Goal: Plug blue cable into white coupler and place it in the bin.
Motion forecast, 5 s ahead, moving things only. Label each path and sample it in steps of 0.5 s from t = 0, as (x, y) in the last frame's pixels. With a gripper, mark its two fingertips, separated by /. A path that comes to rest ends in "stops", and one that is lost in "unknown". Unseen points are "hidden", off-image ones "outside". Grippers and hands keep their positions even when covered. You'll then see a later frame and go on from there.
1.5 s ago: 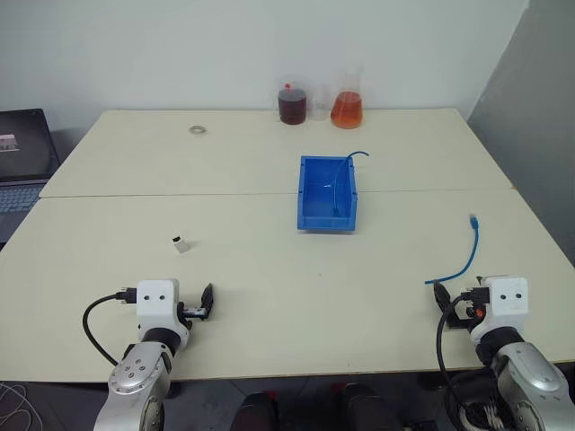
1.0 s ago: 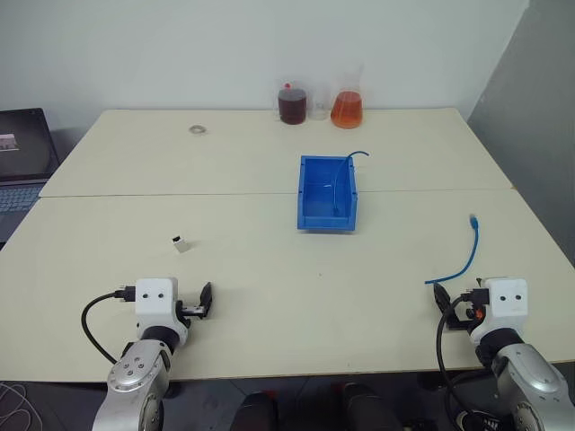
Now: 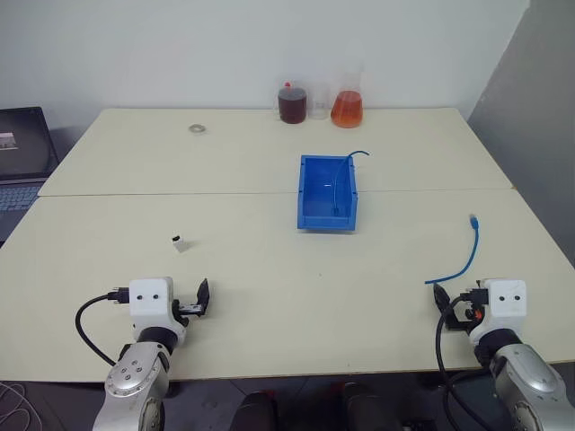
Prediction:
blue network cable: (467, 258) (467, 258) (467, 258) (471, 259) (478, 262) (472, 267) (368, 267) (321, 277) (311, 277) (311, 282) (311, 282)
left gripper: (149, 279)/(207, 277) (234, 262)/(268, 281) (318, 245)/(328, 284) (324, 250)/(332, 292) (314, 256)/(325, 297) (290, 271)/(307, 310) (224, 312)/(261, 339) (184, 323)/(231, 334) (183, 339)/(229, 348) (181, 332)/(226, 341) (205, 299)/(234, 319)
right gripper: (434, 283)/(478, 280) (449, 262)/(490, 260) (465, 241)/(502, 239) (464, 236)/(492, 234) (466, 241)/(483, 238) (454, 252)/(462, 245) (337, 246)/(340, 242) (286, 263)/(287, 260) (278, 268)/(279, 263) (281, 278)/(285, 252) (299, 281)/(305, 248)

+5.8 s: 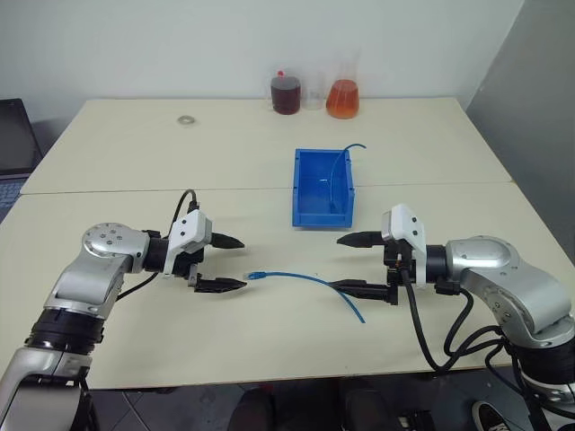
blue network cable: (311, 282) (313, 279) (314, 276) (317, 273) (320, 271) (332, 263) (361, 234) (389, 204) (411, 187) (412, 193) (406, 200)
left gripper: (245, 246)/(247, 284) (245, 253)/(246, 289) (251, 251)/(253, 286) (254, 255)/(256, 280) (257, 259)/(258, 274) (268, 260)/(270, 268) (287, 249)/(289, 254) (306, 238)/(308, 241) (321, 232)/(323, 234) (322, 234)/(323, 237) (319, 239)/(320, 242)
right gripper: (327, 285)/(336, 242) (332, 284)/(342, 242) (336, 286)/(346, 244) (335, 286)/(346, 245) (335, 286)/(346, 246) (338, 286)/(350, 245) (335, 262)/(346, 237) (333, 239)/(342, 229) (325, 225)/(333, 224) (325, 227)/(332, 225) (332, 229)/(338, 225)

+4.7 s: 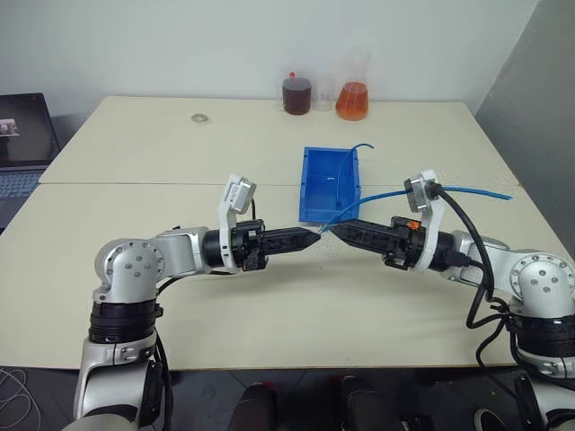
blue network cable: (410, 196) (404, 203) (404, 204) (405, 205) (408, 201) (409, 194) (410, 188) (395, 189) stops
left gripper: (320, 235)/(321, 238) (319, 242)/(320, 244) (318, 242)/(320, 245) (319, 243)/(321, 246) (300, 251)/(306, 257) (269, 262)/(282, 274) (215, 288)/(243, 302) (151, 263)/(204, 262) (164, 239)/(211, 234) (167, 235)/(213, 225) (169, 237)/(215, 226)
right gripper: (329, 228)/(336, 225) (333, 229)/(340, 225) (333, 230)/(340, 227) (330, 231)/(334, 229) (329, 228)/(332, 225) (329, 222)/(332, 219) (329, 215)/(332, 213) (319, 220)/(322, 217) (322, 224)/(324, 221) stops

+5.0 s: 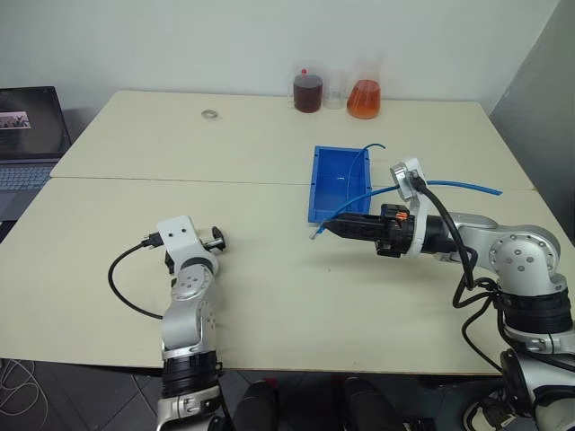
blue network cable: (398, 191) (397, 191) (398, 193) (403, 194) (414, 194) (404, 215) (381, 236) (360, 241) (356, 240) (353, 240) (350, 240)
white coupler: hidden (190, 232) (185, 231) (215, 243) (292, 276) (293, 288) (293, 286) (292, 288) (292, 292) stops
left gripper: (169, 237)/(215, 226) (165, 241)/(205, 230) (175, 237)/(192, 231) (209, 246)/(222, 246) (294, 272)/(298, 287) (293, 284)/(296, 299) (293, 283)/(296, 297) (292, 285)/(296, 298) (292, 289)/(296, 303) stops
right gripper: (323, 225)/(326, 222) (323, 225)/(325, 222) (324, 226)/(326, 222) (327, 225)/(330, 222) (335, 223)/(338, 220) (327, 246)/(330, 242) (311, 276)/(314, 271) (298, 282)/(301, 277) (297, 284)/(300, 278) stops

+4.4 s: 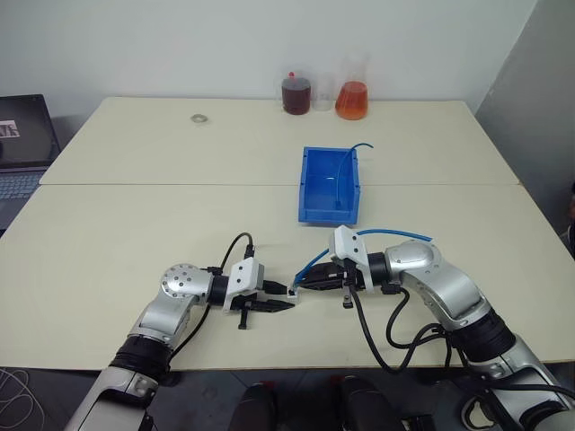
blue network cable: (354, 240) (351, 240) (347, 240) (348, 239) (342, 243) (337, 246) (341, 243) (370, 219) (396, 169) (380, 138) (371, 138)
white coupler: (292, 295) (292, 295) (291, 295) (291, 295) (290, 294) (288, 295) (290, 294) (308, 273) (325, 224) (329, 191) (332, 193)
left gripper: (292, 291)/(296, 305) (292, 291)/(295, 305) (291, 290)/(295, 305) (291, 290)/(295, 304) (290, 289)/(294, 303) (288, 290)/(292, 304) (290, 286)/(295, 304) (283, 279)/(288, 314) (271, 253)/(288, 286) (258, 229)/(291, 246) (255, 225)/(292, 239)
right gripper: (297, 285)/(300, 279) (296, 286)/(298, 280) (294, 288)/(296, 282) (295, 288)/(297, 281) (290, 288)/(293, 281) (286, 289)/(289, 282) (289, 288)/(293, 281) (310, 262)/(313, 256) (330, 210)/(333, 205) (331, 177)/(334, 172) (325, 171)/(339, 163)

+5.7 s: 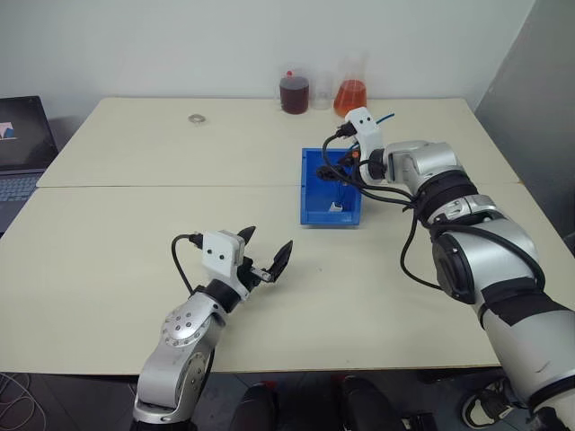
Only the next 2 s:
blue network cable: (360, 148) (366, 152) (369, 163) (364, 161) (358, 162)
left gripper: (256, 226)/(293, 240) (261, 221)/(298, 236) (267, 221)/(302, 236) (260, 230)/(295, 244) (234, 238)/(270, 249)
right gripper: (316, 172)/(347, 160) (349, 144)/(380, 133) (397, 130)/(432, 123) (415, 159)/(453, 155) (407, 262)/(445, 256)

